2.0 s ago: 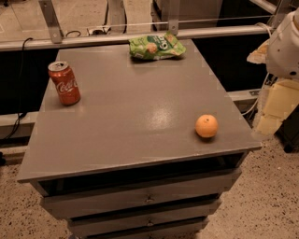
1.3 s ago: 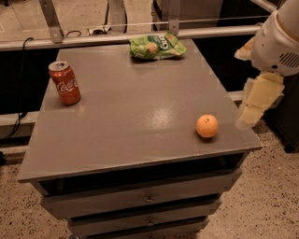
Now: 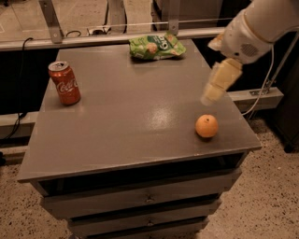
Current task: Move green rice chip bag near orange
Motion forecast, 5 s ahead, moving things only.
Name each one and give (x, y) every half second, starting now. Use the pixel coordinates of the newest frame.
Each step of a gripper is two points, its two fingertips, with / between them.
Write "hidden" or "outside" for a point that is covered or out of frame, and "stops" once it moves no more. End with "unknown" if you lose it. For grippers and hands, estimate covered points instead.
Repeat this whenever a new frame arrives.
robot gripper with yellow fingers: (206, 102)/(209, 45) (177, 81)/(187, 33) (176, 81)/(187, 34) (167, 74)/(181, 30) (155, 65)/(170, 27) (151, 64)/(166, 29) (146, 63)/(163, 32) (146, 61)/(160, 35) (149, 56)/(156, 41) (151, 53)/(154, 42) (153, 49)/(154, 38)

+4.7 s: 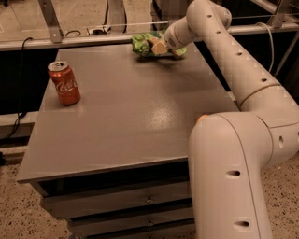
green rice chip bag: (158, 44) (156, 44) (156, 44) (158, 46) (165, 52) (173, 65) (178, 76) (183, 85) (190, 88) (194, 94) (195, 97)
robot gripper with yellow fingers: (153, 51)/(155, 40) (153, 48)/(153, 37) (153, 46)/(153, 35) (156, 48)/(156, 37) (163, 55)/(162, 42) (171, 68)/(170, 54) (177, 78)/(176, 64) (183, 87)/(183, 73) (189, 90)/(190, 76) (192, 102)/(205, 67) (196, 112)/(214, 61)

